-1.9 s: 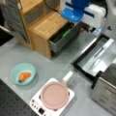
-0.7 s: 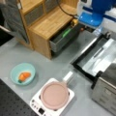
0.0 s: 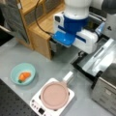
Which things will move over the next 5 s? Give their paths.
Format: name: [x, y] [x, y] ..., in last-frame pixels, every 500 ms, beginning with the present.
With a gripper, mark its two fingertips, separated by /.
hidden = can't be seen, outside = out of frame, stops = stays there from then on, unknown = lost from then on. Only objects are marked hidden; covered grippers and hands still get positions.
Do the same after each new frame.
gripper: [65, 46]/[79, 54] [42, 55]/[55, 65] [22, 60]/[34, 70] [7, 64]/[19, 73] [6, 67]/[18, 76] [14, 67]/[25, 75] [20, 70]/[31, 77] [20, 70]/[31, 77] [19, 68]/[30, 75] [19, 66]/[30, 74] [19, 69]/[30, 76]

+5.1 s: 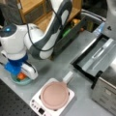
orange toy carrot: [23, 75] [23, 76] [23, 76] [23, 76] [23, 76] [23, 76] [23, 76] [23, 76] [24, 76] [22, 77] [21, 78]
gripper: [19, 69]/[30, 77] [19, 70]/[29, 78] [19, 71]/[29, 78] [19, 71]/[29, 78] [19, 71]/[29, 78] [19, 71]/[29, 78] [19, 71]/[29, 78] [19, 71]/[29, 78] [19, 71]/[30, 78] [24, 74]/[29, 77] [27, 76]/[27, 76]

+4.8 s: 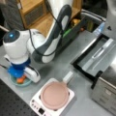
orange toy carrot: [22, 78] [21, 78] [20, 79] [18, 79] stops
gripper: [27, 76]/[27, 76] [27, 76]/[27, 76] [26, 74]/[26, 74] [26, 70]/[26, 70] [26, 69]/[26, 69] [25, 69]/[26, 69] [22, 66]/[29, 72] [17, 65]/[28, 72] [14, 66]/[27, 73] [14, 72]/[31, 73] [14, 77]/[31, 74]

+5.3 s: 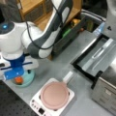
orange toy carrot: [18, 79] [18, 79] [18, 79] [18, 79] [18, 79] [19, 79] [21, 78] [26, 78] [28, 77] stops
teal bowl: [22, 76] [22, 76] [22, 76] [22, 76] [22, 76] [23, 75] [24, 75] [24, 74] stops
gripper: [12, 76]/[28, 73] [11, 73]/[26, 69] [11, 72]/[26, 68] [10, 69]/[26, 65] [17, 74]/[32, 70] [18, 76]/[33, 72] [17, 77]/[33, 73] [17, 78]/[32, 75] stops

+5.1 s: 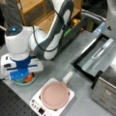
orange toy carrot: [28, 77] [29, 77] [29, 77] [29, 77] [26, 77] [21, 76] [20, 75] [26, 79] [35, 87] [51, 96] [54, 97]
gripper: [18, 78]/[33, 75] [20, 78]/[34, 75] [26, 78]/[32, 77] [26, 78]/[32, 77] [24, 78]/[31, 77] [18, 75]/[25, 74] [18, 72]/[24, 72] [25, 77]/[31, 79] [35, 83]/[40, 86] [52, 91]/[57, 95] [54, 93]/[60, 97]

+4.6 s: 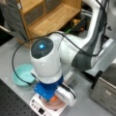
orange toy carrot: [54, 98] [54, 97] [50, 96] [50, 95] hidden hidden hidden [52, 90] stops
gripper: [54, 92]/[59, 96] [53, 92]/[59, 97] [50, 91]/[56, 95] [50, 90]/[55, 95] [48, 89]/[57, 96] [46, 87]/[59, 97] [45, 85]/[58, 95] [34, 75]/[48, 83] [22, 63]/[35, 70] [15, 57]/[27, 64] [13, 59]/[24, 65]

